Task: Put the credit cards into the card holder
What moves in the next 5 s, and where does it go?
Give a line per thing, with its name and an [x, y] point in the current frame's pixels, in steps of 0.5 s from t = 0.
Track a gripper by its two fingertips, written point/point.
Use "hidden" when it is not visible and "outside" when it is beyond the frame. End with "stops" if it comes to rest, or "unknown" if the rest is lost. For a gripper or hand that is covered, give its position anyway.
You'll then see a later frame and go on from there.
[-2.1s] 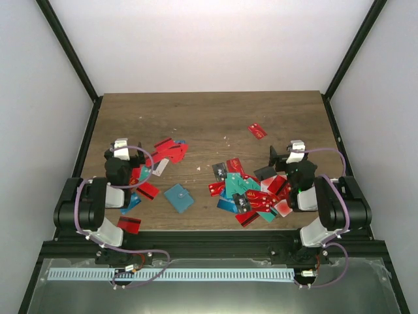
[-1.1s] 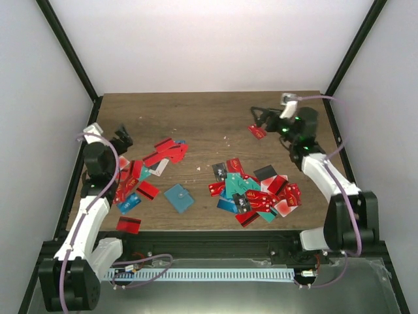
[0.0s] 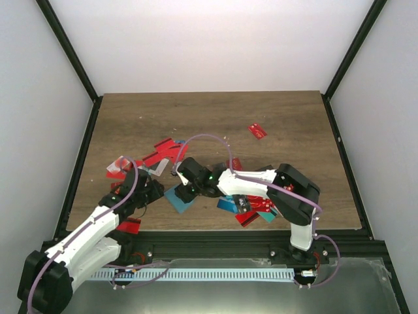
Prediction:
blue card holder: [179, 198] [179, 198] [179, 199] [180, 200] [185, 201] [194, 201] [195, 201] [195, 198] [191, 188] [191, 191] [189, 192]
robot's left gripper: [154, 192]/[163, 187] [156, 197]/[165, 192] [159, 199]/[167, 194] [159, 199]/[167, 195] [159, 200]/[169, 196] [170, 201]/[180, 198] [180, 203]/[190, 201] [190, 198]/[191, 198] [188, 185]/[189, 185] [187, 188]/[187, 188] [186, 189]/[187, 189]
robot's right gripper: [176, 194]/[186, 186] [178, 200]/[186, 192] [179, 200]/[186, 192] [176, 200]/[181, 194] [185, 201]/[191, 197] [196, 202]/[202, 200] [197, 202]/[202, 200] [199, 200]/[203, 200] [193, 193]/[200, 191] stops

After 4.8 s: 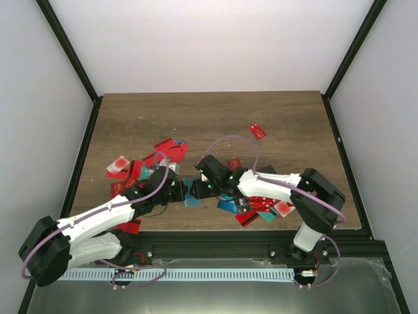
blue card holder: [190, 192] [188, 192] [188, 192] [184, 198] [184, 200] [188, 201] [190, 200] [192, 198] [191, 196] [189, 193] [186, 189]
robot's left gripper: [187, 189]/[187, 189] [186, 189]/[186, 189] [184, 188]/[185, 188] [169, 189]/[185, 189] [169, 191]/[191, 193] [177, 196]/[199, 201] [178, 196]/[199, 202] [175, 197]/[196, 203] [170, 187]/[190, 191] [166, 189]/[179, 190] [165, 190]/[174, 189]
robot's right gripper: [190, 192]/[198, 191] [193, 190]/[194, 190] [207, 193]/[207, 193] [206, 199]/[206, 199] [205, 198]/[205, 198] [207, 198]/[207, 198] [209, 198]/[209, 198] [209, 197]/[209, 197] [213, 196]/[213, 196] [214, 197]/[214, 197] [214, 191]/[214, 191]

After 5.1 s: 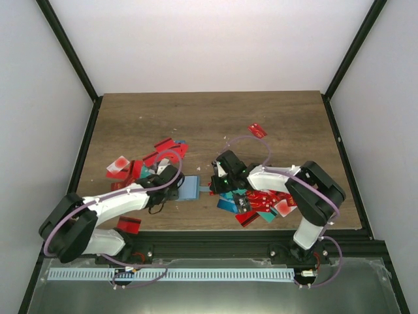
teal VIP card: [235, 185] [235, 185] [236, 185] [237, 185] [239, 185] [239, 185] [240, 186] [241, 186] stops
robot's left gripper: [163, 189]/[174, 189] [170, 177]/[186, 176] [209, 190]/[219, 193] [229, 196]/[234, 198] [234, 197]/[237, 198] [235, 195]/[238, 196] [237, 197]/[240, 198] [240, 196]/[243, 197] [246, 196]/[248, 198] [248, 197]/[251, 198] [251, 199]/[253, 200]
robot's right gripper: [211, 187]/[211, 187] [209, 183]/[219, 182] [235, 199]/[252, 202] [240, 203]/[256, 209] [241, 202]/[257, 209] [242, 205]/[257, 212] [243, 203]/[256, 211] [255, 200]/[270, 209] [261, 199]/[275, 209] [257, 197]/[268, 205] [252, 201]/[258, 206]

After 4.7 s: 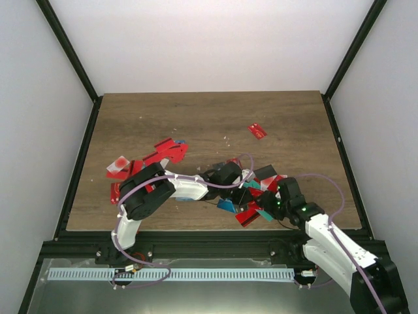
teal card with black stripe: [266, 212] [264, 212] [264, 211] [264, 211] [262, 212] [247, 222] [242, 227] stops
black VIP card: [239, 203] [236, 201] hidden hidden [226, 199] hidden hidden hidden hidden hidden hidden
blue card: [228, 205] [228, 205] [228, 205] [228, 205] [228, 205] [217, 210] [212, 215] stops
red VIP card: [257, 196] [253, 195] [250, 194] [248, 194] [244, 197] [224, 208] [218, 213] stops
teal VIP card: [244, 185] [243, 184] [242, 184] [238, 181] [232, 181] [219, 186] [220, 190] stops
robot's left gripper: [249, 198]/[252, 199] [250, 198]/[253, 199] [248, 203]/[250, 204] [234, 217]/[236, 218] [223, 205]/[227, 206] [207, 198]/[213, 200] [210, 204]/[216, 206] [222, 209]/[227, 212] [227, 212]/[231, 215] stops
robot's right gripper: [255, 199]/[263, 206] [251, 202]/[256, 205] [249, 199]/[250, 200] [254, 188]/[258, 190] [245, 183]/[253, 185] [223, 200]/[231, 200] [225, 212]/[234, 212] [242, 213]/[257, 217] [244, 231]/[260, 235] [239, 231]/[251, 237] [242, 228]/[247, 232]

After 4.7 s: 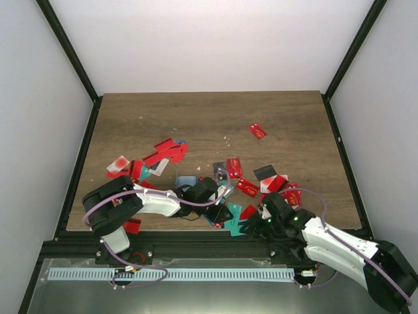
teal card with black stripe: [242, 228] [240, 226] [240, 222] [253, 200] [240, 157] [209, 163] [208, 178] [207, 173] [208, 153] [201, 151] [197, 164]
robot's left gripper: [228, 214]/[232, 217] [229, 213]/[233, 216] [228, 213]/[233, 215] [222, 187]/[227, 190] [188, 155]/[199, 158] [185, 147]/[196, 156] [197, 170]/[200, 180] [203, 174]/[203, 174] [203, 152]/[203, 152] [197, 149]/[197, 149] [195, 164]/[195, 164]
robot's right gripper: [240, 231]/[249, 237] [243, 228]/[245, 230] [246, 226]/[246, 226] [255, 201]/[255, 201] [243, 161]/[243, 161] [217, 168]/[217, 168] [215, 181]/[215, 181] [214, 183]/[213, 176] [212, 166]/[212, 159] [212, 155]/[215, 153] [202, 178]/[209, 177]

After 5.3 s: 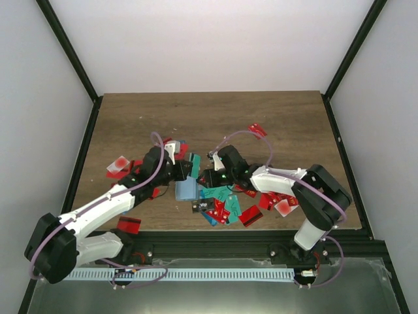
teal card with black stripe: [194, 166] [189, 170] [182, 175] [172, 181] [171, 181] [173, 178] [172, 180] [173, 180] [172, 182] stops
robot's left gripper: [192, 164]/[192, 164] [192, 168]/[192, 168] [178, 173]/[178, 173] [170, 178]/[170, 178] [167, 179]/[167, 179] [170, 179]/[170, 179] [170, 179]/[170, 179] [171, 179]/[171, 179] [170, 180]/[170, 180] [170, 183]/[170, 183] [171, 184]/[171, 184]
robot's right gripper: [197, 181]/[204, 180] [199, 186]/[203, 186] [205, 186]/[205, 186] [206, 187]/[206, 187] [205, 187]/[205, 187] [203, 187]/[204, 187] [198, 184]/[202, 183] [185, 183]/[189, 183] [191, 187]/[194, 186] stops

